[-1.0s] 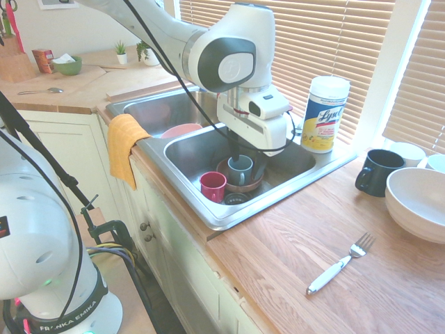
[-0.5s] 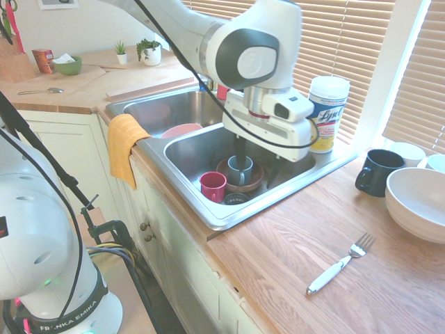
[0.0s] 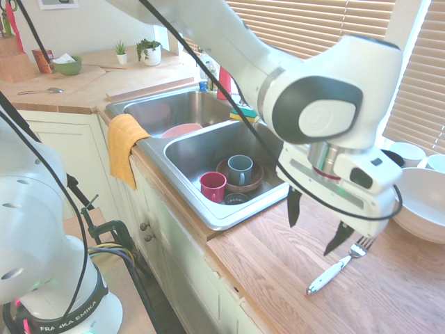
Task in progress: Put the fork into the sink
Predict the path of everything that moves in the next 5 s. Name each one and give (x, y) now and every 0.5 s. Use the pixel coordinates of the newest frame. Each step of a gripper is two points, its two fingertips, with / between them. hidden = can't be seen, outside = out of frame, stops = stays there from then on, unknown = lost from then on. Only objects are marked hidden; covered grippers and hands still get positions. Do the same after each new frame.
white-handled fork: (341, 264) (341, 264) (339, 263) (336, 261) (332, 258) (331, 226) (283, 151) (255, 147) (253, 172) (253, 184) (253, 194)
gripper: (293, 207)/(269, 193) (305, 220)/(282, 205) (305, 220)/(283, 205) (300, 218)/(288, 208) (296, 214)/(292, 211) (293, 194)/(292, 194) (254, 135)/(253, 135) (226, 135)/(226, 135) (226, 153)/(226, 153) (228, 167)/(228, 167) (229, 167)/(229, 167)

